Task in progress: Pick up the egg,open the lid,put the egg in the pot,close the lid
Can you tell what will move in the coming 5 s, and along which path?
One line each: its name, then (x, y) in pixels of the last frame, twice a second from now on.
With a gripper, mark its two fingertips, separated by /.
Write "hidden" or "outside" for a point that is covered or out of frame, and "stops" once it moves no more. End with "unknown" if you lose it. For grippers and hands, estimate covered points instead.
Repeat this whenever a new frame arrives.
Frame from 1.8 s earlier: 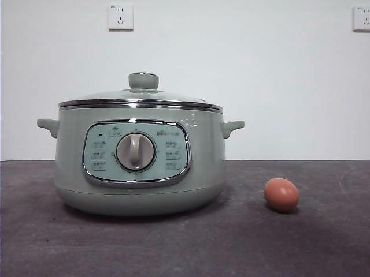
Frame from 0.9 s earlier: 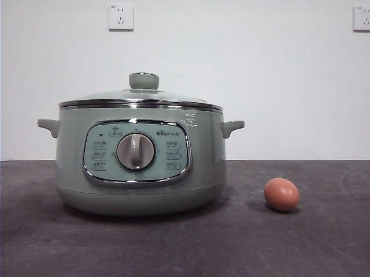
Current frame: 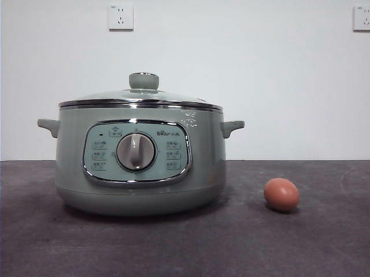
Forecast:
brown egg: (282, 194) (282, 194) (282, 194) (284, 194) (285, 178) (309, 72) (332, 12) (341, 1) (341, 1) (312, 11) (231, 39)
glass pot lid with knob: (141, 96) (141, 96) (141, 96) (141, 96) (141, 96) (141, 96) (141, 96) (141, 96) (140, 93) (116, 50) (88, 0)
left gripper: outside outside outside outside outside (74, 32)/(112, 1) (102, 65)/(143, 48) (127, 88)/(162, 84) (129, 81)/(156, 80) (128, 75)/(154, 72) outside
right gripper: outside (264, 144)/(319, 155) (262, 172)/(311, 177) (264, 197)/(303, 194) (265, 182)/(300, 178) (286, 73)/(327, 76) outside outside outside outside (213, 37)/(246, 47)

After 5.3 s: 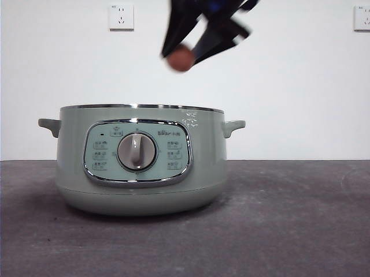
glass pot lid with knob: hidden hidden hidden hidden (84, 1) (122, 57) (137, 87) (139, 93) (142, 96) stops
left gripper: outside outside outside outside outside (124, 56)/(152, 55) (128, 72)/(156, 73) (130, 80)/(159, 80) (130, 87)/(161, 85) (111, 32)/(145, 25) outside
right gripper: (164, 56)/(193, 64) (145, 127)/(173, 129) (135, 153)/(162, 154) (137, 121)/(172, 121) outside outside outside outside outside outside outside

